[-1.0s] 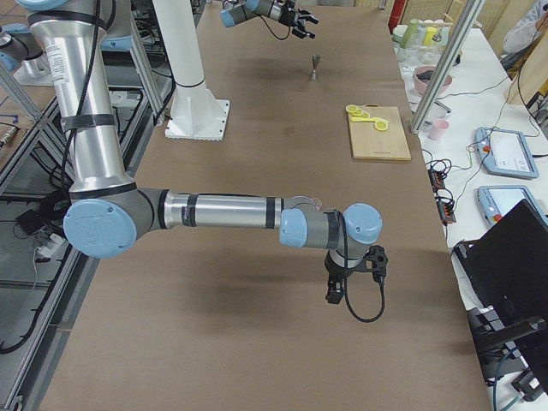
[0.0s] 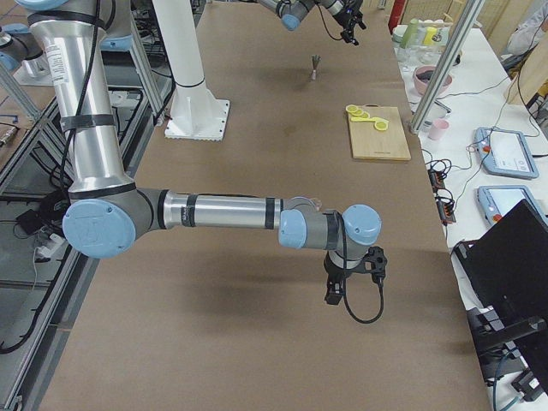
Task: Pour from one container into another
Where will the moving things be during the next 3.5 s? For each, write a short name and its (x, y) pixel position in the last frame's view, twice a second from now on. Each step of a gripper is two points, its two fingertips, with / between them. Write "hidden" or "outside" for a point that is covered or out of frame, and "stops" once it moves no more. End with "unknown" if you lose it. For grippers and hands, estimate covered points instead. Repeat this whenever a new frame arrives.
robot's left gripper: (365, 29)/(358, 44) (361, 11)/(352, 23) (337, 9)/(329, 17) (313, 1)/(309, 7) outside outside stops

